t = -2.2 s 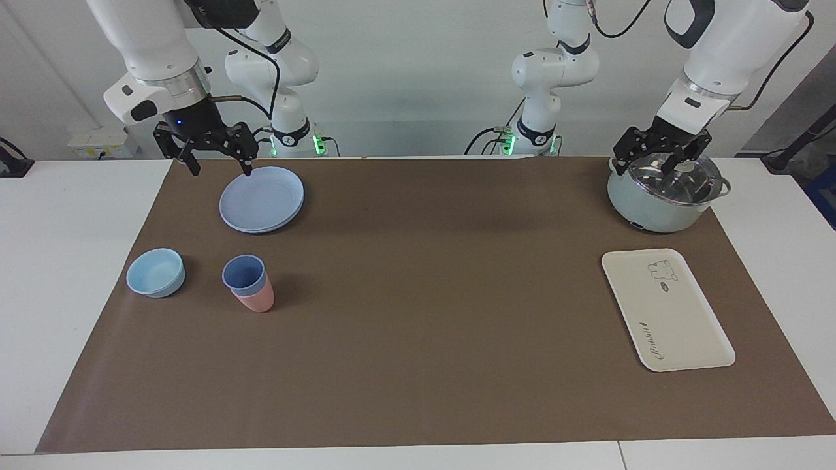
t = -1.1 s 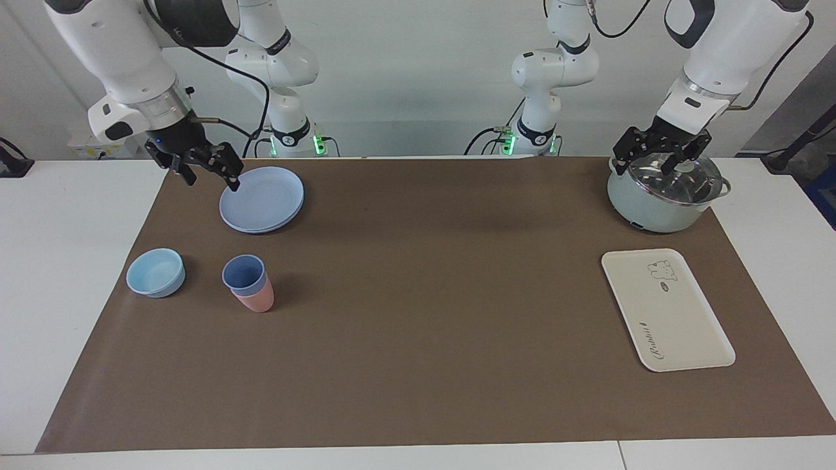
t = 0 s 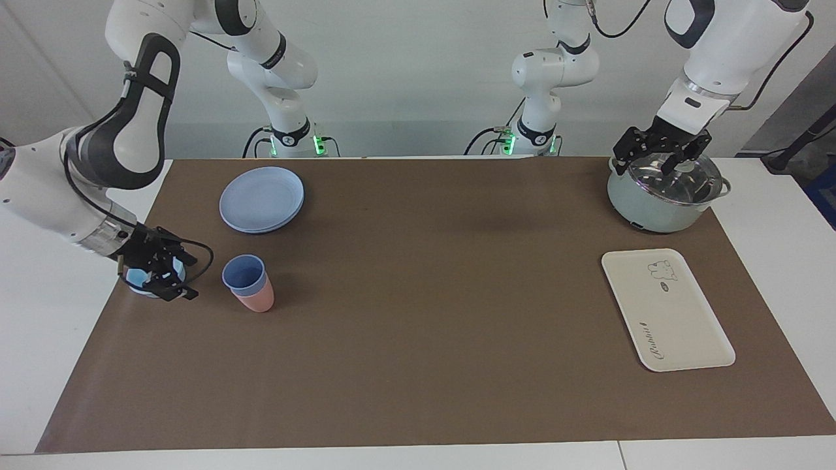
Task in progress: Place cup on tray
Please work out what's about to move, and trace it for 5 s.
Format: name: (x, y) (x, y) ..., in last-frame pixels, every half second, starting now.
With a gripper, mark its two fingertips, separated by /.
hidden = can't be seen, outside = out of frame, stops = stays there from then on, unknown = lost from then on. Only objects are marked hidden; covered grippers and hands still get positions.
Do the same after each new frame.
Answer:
blue cup: (248, 281) (248, 281) (248, 281) (249, 280) (251, 279) (256, 278) (270, 271) (304, 251) (356, 221) (389, 198) (401, 187)
pink cup: (252, 290) (252, 290) (252, 290) (254, 289) (257, 289) (260, 287) (272, 282) (303, 264) (351, 236) (380, 216) (391, 207)
robot's left gripper: (621, 171)/(664, 171) (621, 171)/(664, 171) (621, 171)/(664, 171) (621, 171)/(664, 171) (621, 171)/(664, 171) (621, 171)/(664, 171) (621, 171)/(664, 171) (613, 173)/(654, 172) (516, 191)/(547, 186) (426, 183)/(456, 179) (411, 177)/(438, 175)
robot's right gripper: (194, 265)/(195, 295) (211, 281)/(210, 314) (231, 280)/(229, 312) (246, 276)/(244, 308) (254, 275)/(252, 306) (269, 275)/(267, 307) (273, 276)/(271, 302) (310, 256)/(311, 284) (356, 226)/(363, 252) (380, 202)/(389, 227) (395, 197)/(403, 222)

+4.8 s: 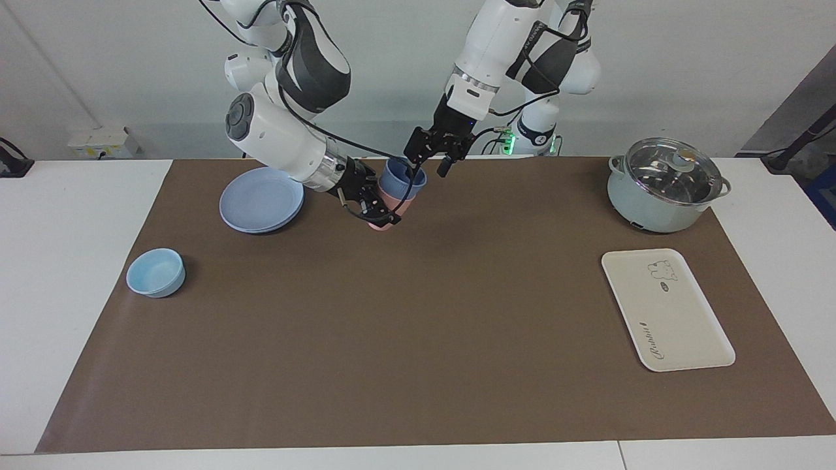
blue cup: (398, 187) (404, 188) (405, 189) (432, 174) (497, 181) (608, 225) (655, 263) (660, 274) stops
pink cup: (388, 206) (394, 209) (393, 210) (384, 211) (344, 228) (292, 253) (272, 274) (257, 281) (250, 283) (246, 284) (239, 284)
robot's left gripper: (411, 176)/(439, 174) (414, 181)/(427, 180) (422, 181)/(423, 181) (449, 159)/(451, 159) (518, 171)/(520, 171) (632, 218)/(634, 218) (684, 257)/(685, 257) (677, 267)/(682, 266) (675, 251)/(707, 250) (612, 219)/(652, 222) (585, 196)/(627, 200)
robot's right gripper: (388, 195)/(397, 220) (395, 197)/(403, 222) (393, 201)/(400, 226) (392, 202)/(399, 227) (344, 224)/(343, 252) (298, 245)/(295, 273) (281, 268)/(279, 295) (265, 273)/(262, 300) (261, 275)/(258, 300) (254, 273)/(252, 301) (234, 276)/(233, 303)

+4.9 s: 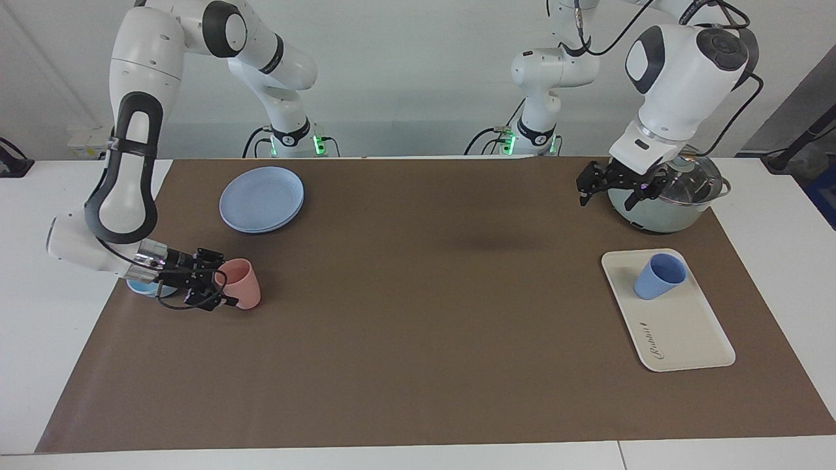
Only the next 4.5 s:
robot's left gripper: (584, 202)/(626, 206) (597, 179)/(640, 183) (608, 164)/(651, 167) (609, 157)/(653, 160) (617, 159)/(661, 159) (619, 159)/(662, 158) (614, 160)/(657, 160) (614, 160)/(656, 160) (616, 162)/(658, 162) (618, 164)/(662, 165)
robot's right gripper: (239, 274)/(238, 302) (212, 280)/(215, 305) (195, 267)/(218, 285) (210, 246)/(249, 253) (204, 206)/(250, 211) (193, 190)/(240, 195) (193, 176)/(240, 179) (196, 176)/(242, 179) stops

